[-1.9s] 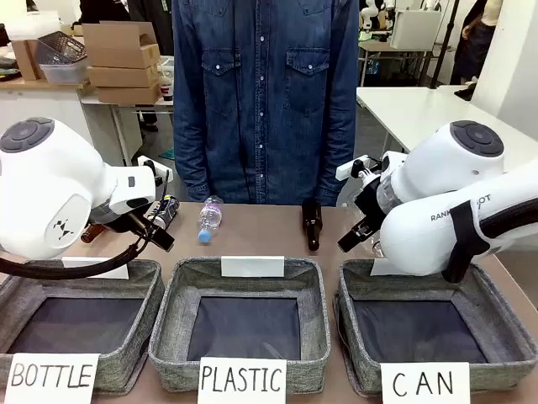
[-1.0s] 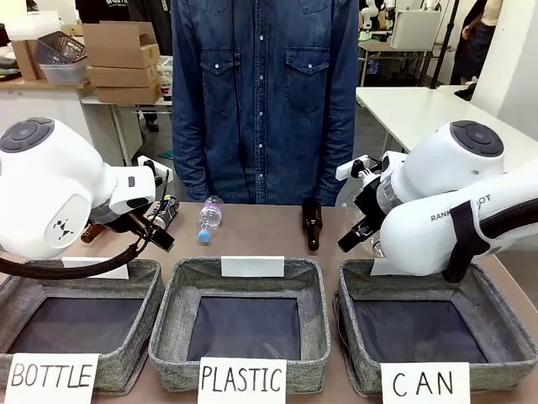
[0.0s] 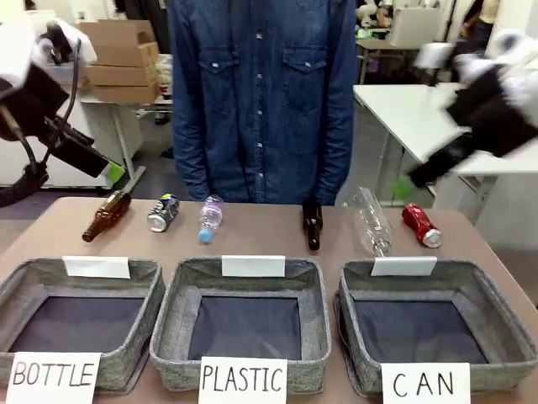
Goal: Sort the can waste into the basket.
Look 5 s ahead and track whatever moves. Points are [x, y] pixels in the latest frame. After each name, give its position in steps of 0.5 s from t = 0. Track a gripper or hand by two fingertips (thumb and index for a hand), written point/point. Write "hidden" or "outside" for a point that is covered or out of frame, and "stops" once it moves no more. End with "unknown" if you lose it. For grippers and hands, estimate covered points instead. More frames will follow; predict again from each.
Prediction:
small plastic bottle with blue cap: [209, 219] [209, 219] [209, 219] hidden hidden hidden [240, 318] stops
hand on the left: outside outside outside outside outside [231, 0]/[219, 0] [240, 177]/[226, 194] [240, 238]/[226, 256] outside outside outside
robot's left gripper: [108, 175]/[82, 146] [100, 176]/[78, 155] outside/[7, 154] outside/[15, 133] outside [45, 113]/[55, 150] outside outside outside [148, 178]/[122, 184] [163, 197]/[134, 196]
robot's right gripper: [435, 173]/[405, 190] [427, 186]/[404, 189] [525, 187]/outside [536, 186]/outside stops

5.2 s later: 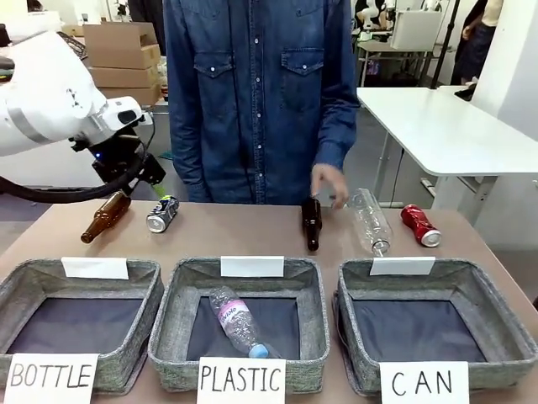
dark brown glass bottle: [312, 223] [283, 139] [245, 13] hidden hidden [160, 71] [72, 311] [88, 325] [95, 326] stops
black and silver can: [163, 214] [163, 214] [163, 214] [159, 212] [141, 201] [100, 175] hidden hidden hidden hidden hidden
hand on the left: outside outside [228, 136]/[220, 143] [229, 0]/[222, 0] [229, 3]/[215, 0] [180, 75]/[143, 61] [91, 298]/[56, 293] [115, 240]/[86, 249] [182, 221]/[170, 233] [193, 209]/[181, 222] [190, 199]/[175, 213]
hand on the right: [314, 195]/[335, 209] [279, 137]/[290, 145] [253, 4]/[248, 12] [259, 0]/[264, 0] [276, 42]/[283, 44] [319, 210]/[325, 221] [318, 207]/[322, 217] [312, 212]/[317, 223] [301, 216]/[306, 227] [301, 219]/[306, 229] [305, 220]/[310, 231]
robot's left gripper: [163, 195]/[133, 194] [171, 210]/[143, 207] [176, 220]/[149, 216] [163, 223]/[160, 223] [158, 216]/[147, 214] [74, 167]/[59, 168] outside outside outside [3, 162]/[6, 171] [186, 295]/[189, 289]

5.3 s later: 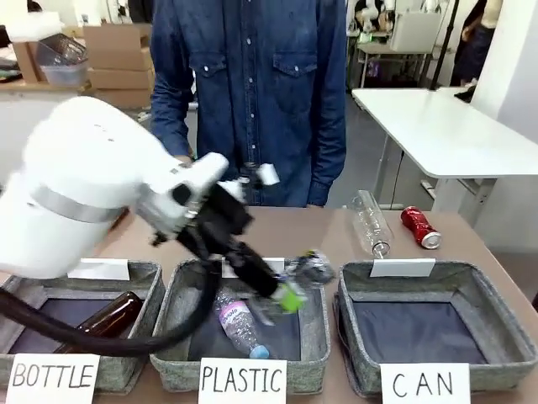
amber glass bottle: [108, 215] hidden hidden hidden [25, 301] [51, 317] [60, 323] stops
black and silver can: [291, 287] [312, 284] [382, 293] [420, 290] [431, 322] stops
hand on the left: [188, 193]/[171, 207] [159, 209]/[136, 214] outside [182, 0]/[164, 0] [81, 235]/[36, 238] [68, 301]/[16, 305] outside outside outside outside outside
hand on the right: [307, 221]/[312, 231] outside outside outside outside outside outside [293, 217]/[298, 228] [296, 215]/[301, 226] [293, 203]/[301, 210] [350, 212]/[389, 221]
robot's left gripper: [297, 305]/[293, 295] [296, 303]/[292, 293] [411, 327]/[405, 309] [416, 312]/[404, 277] [428, 311]/[415, 279] [427, 311]/[414, 275] [425, 291]/[408, 260] [315, 182]/[310, 190] [44, 107]/[82, 148] [27, 114]/[68, 157] [32, 112]/[72, 154]

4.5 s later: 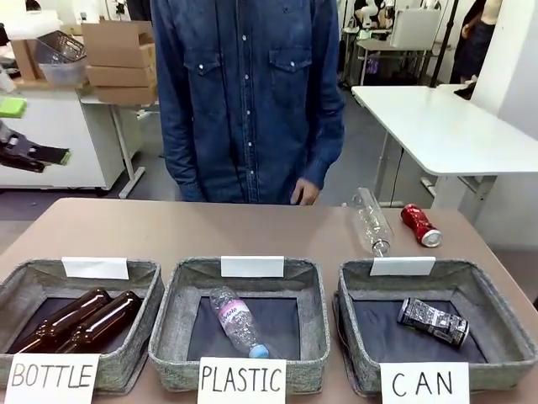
small plastic bottle with blue cap: [238, 322] [238, 322] [238, 322] [238, 322] [238, 322] [232, 322] [206, 325] [207, 322] [207, 319] stops
large clear plastic bottle: [370, 222] [370, 222] hidden hidden hidden [251, 290] [258, 318] [255, 319] [253, 320] stops
hand on the left: outside outside outside [225, 194]/[221, 207] [249, 145]/[252, 157] [247, 177]/[250, 183] [243, 183]/[249, 192] outside outside outside outside
hand on the right: [293, 203]/[301, 210] [350, 212]/[389, 221] [316, 124]/[342, 129] [282, 35]/[295, 37] [264, 51]/[276, 55] [245, 256]/[268, 280] [244, 268]/[268, 295] outside outside outside outside
robot's right gripper: outside outside outside outside outside/[528, 193] [513, 184]/[483, 182] [452, 195]/[420, 195] [451, 205]/[419, 205] [435, 225]/[405, 226] [425, 229]/[411, 229] [420, 230]/[417, 230]

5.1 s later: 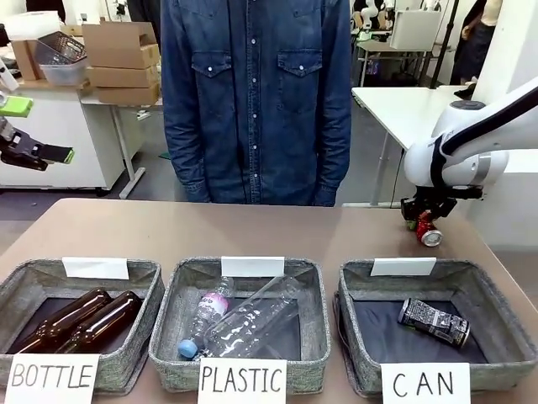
black and silver can: [434, 322] [434, 322] [434, 322] [434, 322] [434, 322] [430, 322] [418, 309] stops
dented red can: [424, 226] [424, 226] [456, 196] [478, 249] [485, 273] [471, 316] [443, 335] stops
robot's right gripper: [419, 230]/[418, 230] [426, 229]/[413, 229] [453, 201]/[439, 205] [464, 259]/[464, 271] [458, 279]/[466, 292] [464, 275]/[479, 296] [462, 267]/[482, 295] [423, 239]/[432, 234] [388, 175]/[387, 130] [379, 178]/[377, 133] [383, 175]/[381, 130]

